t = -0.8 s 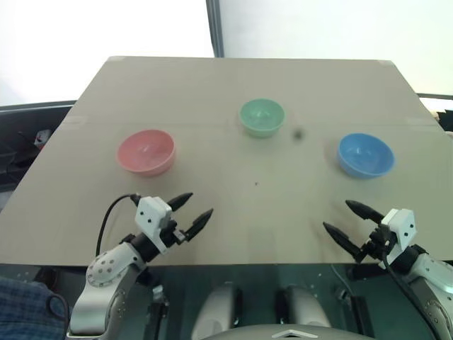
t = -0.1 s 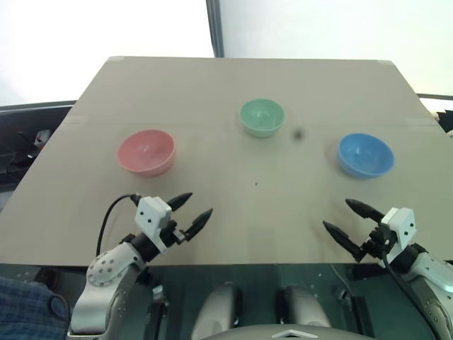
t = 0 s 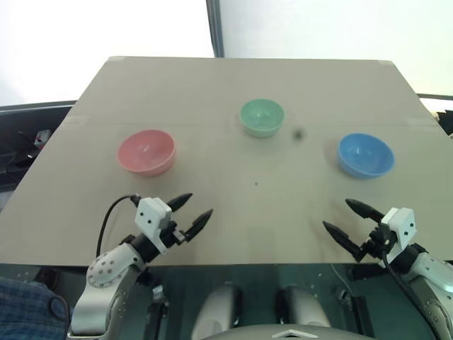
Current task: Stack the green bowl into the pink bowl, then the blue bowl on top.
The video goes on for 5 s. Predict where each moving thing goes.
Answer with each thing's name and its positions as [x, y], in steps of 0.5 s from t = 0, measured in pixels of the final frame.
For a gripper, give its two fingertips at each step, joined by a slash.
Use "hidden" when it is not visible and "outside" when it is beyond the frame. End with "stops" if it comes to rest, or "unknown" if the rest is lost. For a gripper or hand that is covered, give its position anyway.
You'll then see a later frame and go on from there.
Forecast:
pink bowl: [147, 152] [147, 152] [147, 152] [147, 152] [147, 153] [148, 153] [181, 158] [224, 166] [243, 182] stops
left gripper: [193, 193]/[213, 209] [193, 195]/[214, 210] [190, 182]/[210, 198] [184, 163]/[204, 180] [168, 162]/[187, 178] [151, 161]/[171, 176] [187, 174]/[196, 183] [221, 183]/[229, 193] [226, 183]/[234, 196] [210, 157]/[224, 175] [187, 146]/[206, 162]
right gripper: [345, 200]/[323, 221] [345, 198]/[322, 220] [332, 179]/[311, 208] [322, 167]/[302, 201] [320, 168]/[301, 201] [319, 169]/[299, 202] [318, 168]/[299, 201] [319, 168]/[299, 201] [320, 169]/[299, 201] [321, 169]/[300, 201] [314, 157]/[295, 184]

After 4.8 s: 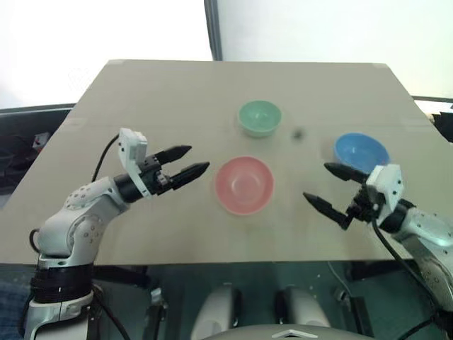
green bowl: [259, 118] [257, 117] [254, 116] [253, 114] [256, 107] [249, 138] [241, 180] [246, 179] stops
blue bowl: [361, 154] [359, 153] [357, 152] [355, 152] [355, 152] [355, 152] hidden [368, 153] [375, 152] [353, 156] [293, 166]
left gripper: [192, 147]/[210, 163] [179, 146]/[199, 162] [166, 145]/[188, 161] [158, 144]/[182, 160] [159, 143]/[183, 159] [179, 144]/[199, 164] [191, 139]/[207, 161] [205, 142]/[218, 167] [221, 146]/[231, 175] [226, 150]/[233, 179] [222, 153]/[230, 182]
right gripper: [323, 164]/[303, 193] [299, 147]/[282, 171] [274, 129]/[262, 150] [256, 121]/[250, 131] [258, 115]/[253, 124] [263, 155]/[258, 164] [246, 171]/[258, 201] [299, 160]/[303, 182] [352, 157]/[349, 170] [352, 157]/[347, 170] [298, 156]/[299, 181]

